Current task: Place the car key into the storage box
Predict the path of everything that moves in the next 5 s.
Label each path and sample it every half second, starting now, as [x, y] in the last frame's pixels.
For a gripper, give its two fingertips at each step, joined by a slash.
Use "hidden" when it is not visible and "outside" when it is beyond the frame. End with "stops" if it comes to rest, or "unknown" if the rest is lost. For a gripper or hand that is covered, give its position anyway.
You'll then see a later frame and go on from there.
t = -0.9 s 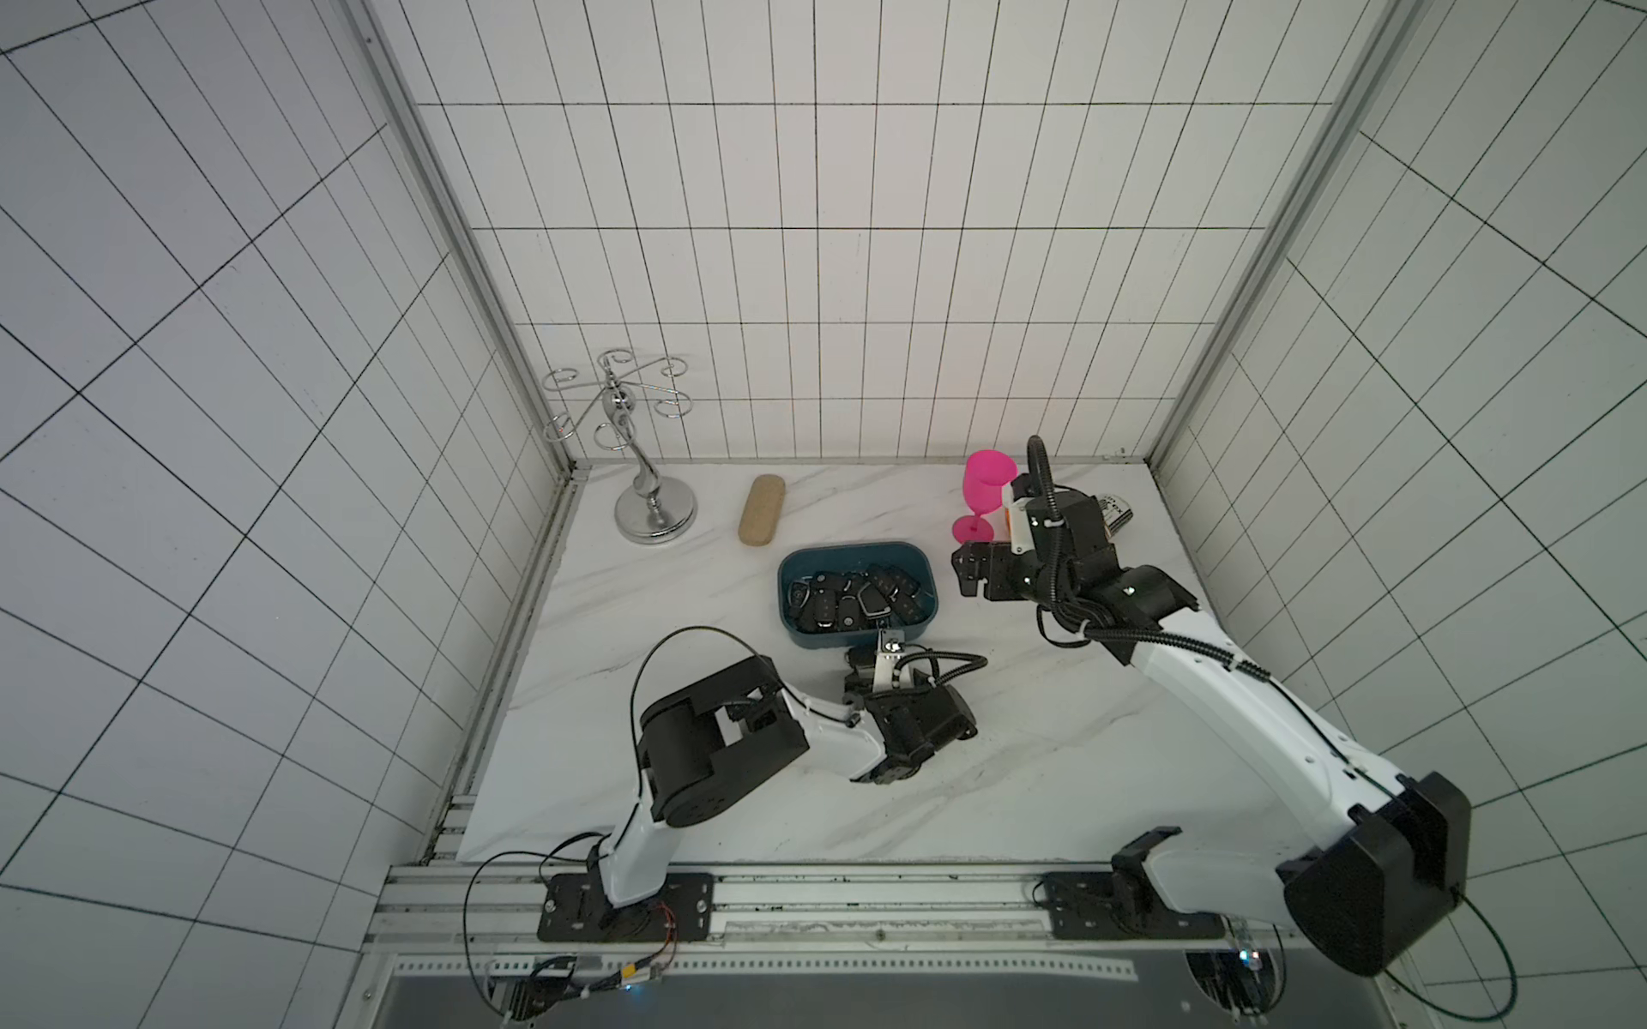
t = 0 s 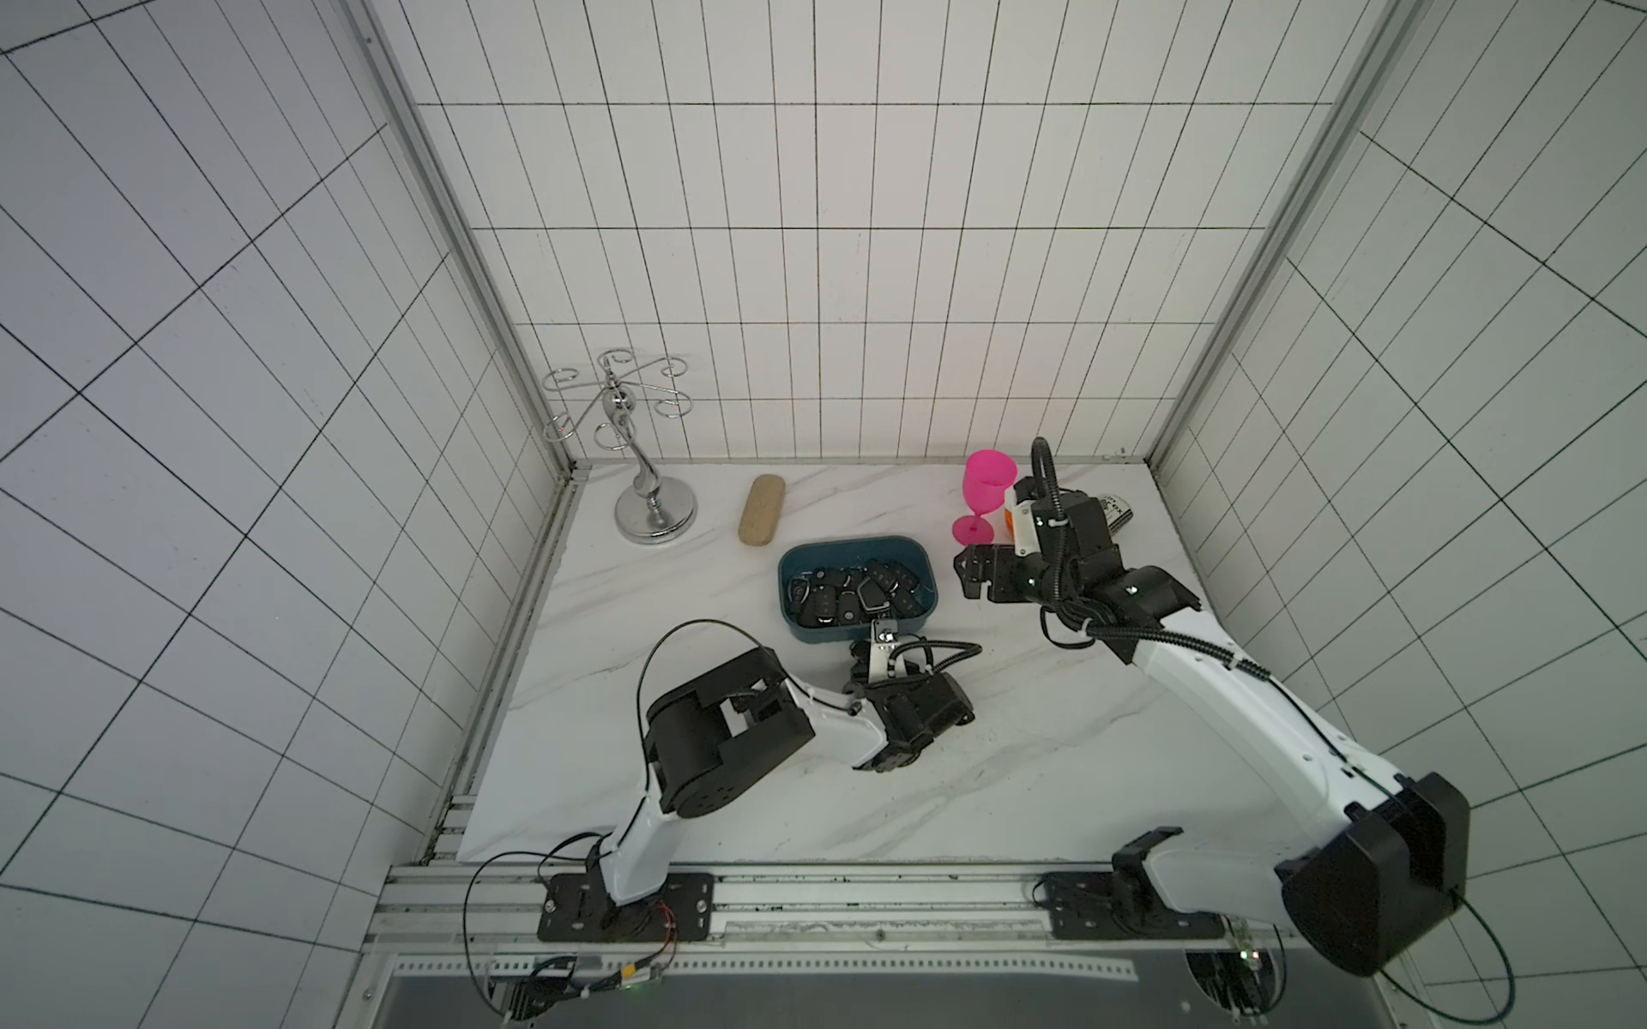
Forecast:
left gripper: [852, 648]/[872, 646] [854, 648]/[875, 646] [856, 648]/[877, 646] [857, 648]/[878, 646] [895, 648]/[914, 641] [867, 648]/[888, 638] [872, 648]/[890, 638] [877, 665]/[893, 653] [878, 671]/[894, 659] [871, 653]/[889, 643] [870, 649]/[888, 639]

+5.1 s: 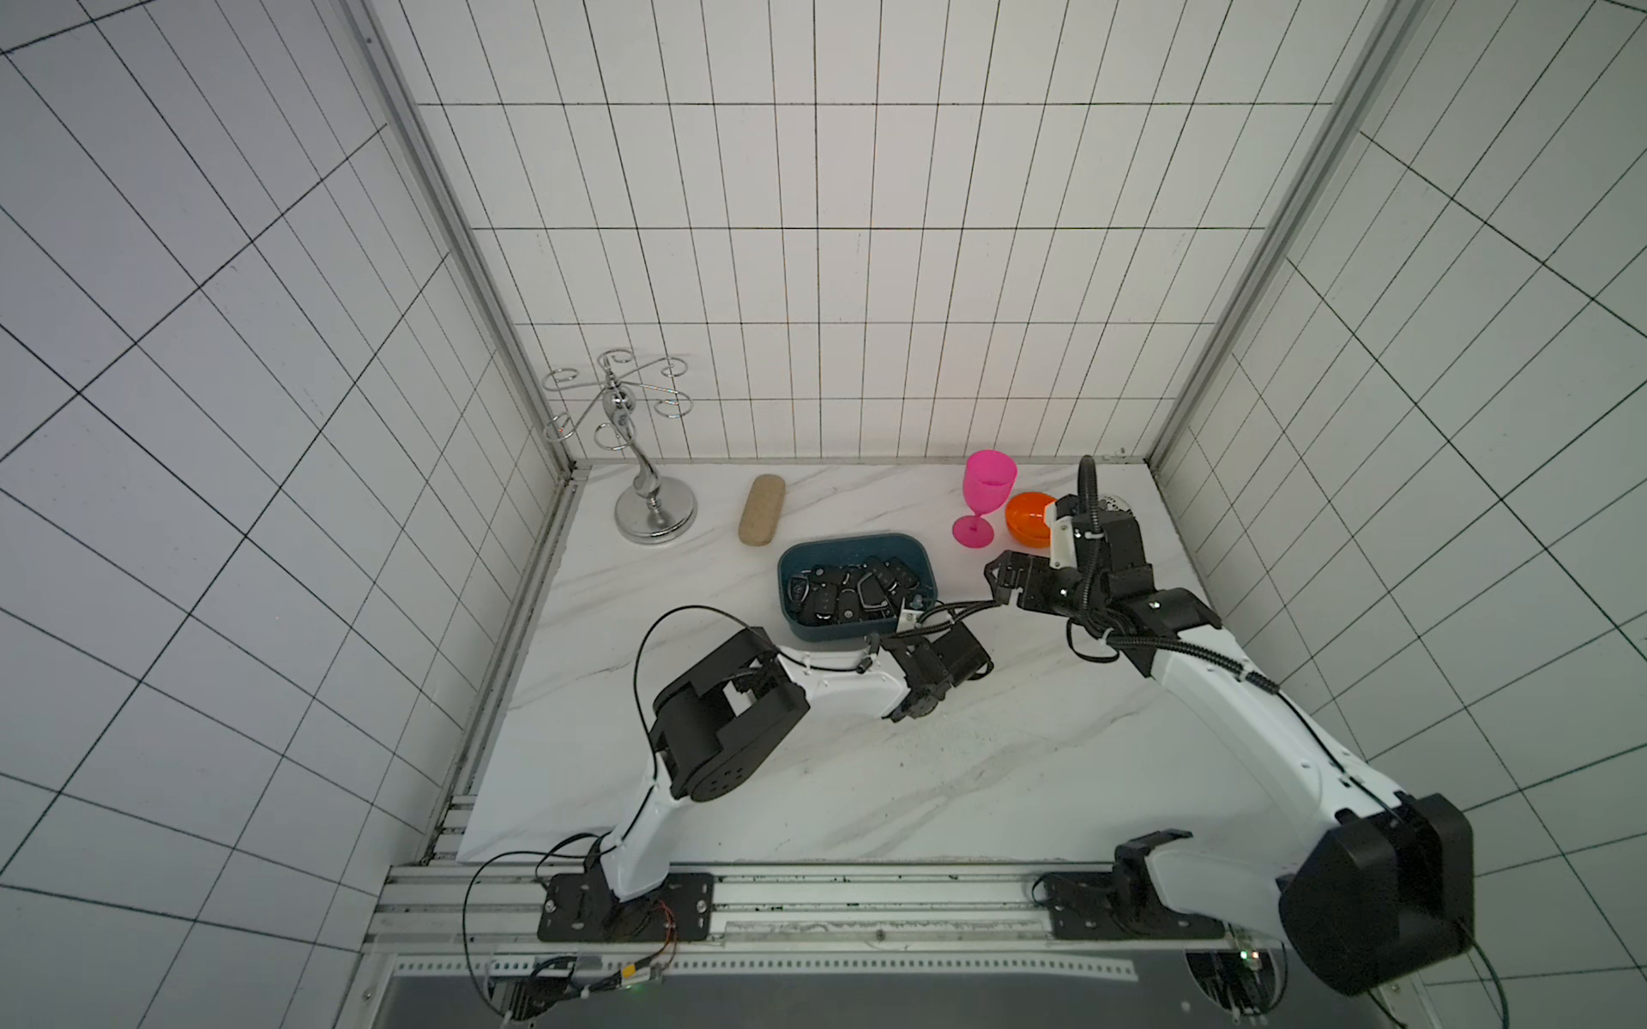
left gripper: [870, 648]/[888, 638] [919, 695]/[937, 687] [876, 609]/[898, 608] [856, 588]/[877, 590] [852, 587]/[872, 589] [851, 587]/[875, 589] [836, 580]/[864, 580] [786, 556]/[816, 546] [692, 568]/[742, 555] [602, 598]/[669, 594] [587, 599]/[648, 602]
right gripper: [986, 566]/[996, 597] [986, 566]/[996, 597] [986, 568]/[996, 599] [986, 570]/[996, 601] [973, 583]/[989, 611] [964, 636]/[987, 661] [964, 681]/[991, 710] [980, 660]/[1003, 698] [1016, 628]/[1024, 676] [1081, 599]/[1066, 651] [1119, 592]/[1094, 643]

